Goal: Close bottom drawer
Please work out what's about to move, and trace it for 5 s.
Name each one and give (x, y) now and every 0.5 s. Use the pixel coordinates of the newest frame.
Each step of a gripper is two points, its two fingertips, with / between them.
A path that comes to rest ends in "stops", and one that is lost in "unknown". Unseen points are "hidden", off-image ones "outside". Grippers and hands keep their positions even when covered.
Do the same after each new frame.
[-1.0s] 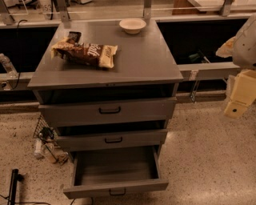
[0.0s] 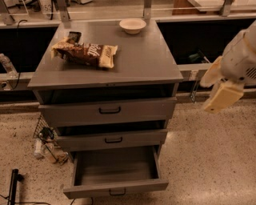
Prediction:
robot gripper with yellow fingers: (201, 84)/(206, 110) (176, 123)/(178, 127) (159, 142)/(161, 145) (154, 147)/(156, 150) (149, 152)/(151, 155) (144, 159)/(145, 162) (138, 171)/(139, 173) (135, 173)/(136, 177) (135, 173)/(136, 178) (135, 177)/(137, 180) (136, 185)/(138, 187)

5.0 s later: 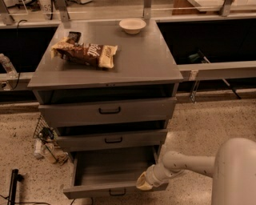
grey drawer with black handle: (116, 173) (116, 173) (116, 173) (116, 170) (115, 167) (115, 165) (115, 163) (115, 161) (115, 158) stops
robot gripper with yellow fingers: (136, 185)/(138, 187) (135, 190)/(137, 193) (134, 194)/(136, 197) (134, 189)/(136, 192) (135, 184)/(136, 187) (136, 180)/(137, 183) (136, 176)/(138, 179) (137, 171)/(138, 174) (136, 165)/(138, 169) (136, 162)/(137, 166) (138, 164)/(139, 168)

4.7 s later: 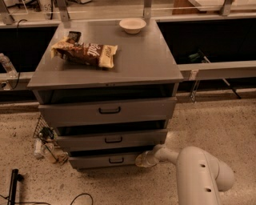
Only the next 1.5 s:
robot gripper with yellow fingers: (136, 161)/(137, 165) (139, 166)/(141, 169) (143, 170)/(144, 174) (145, 173)/(146, 177)

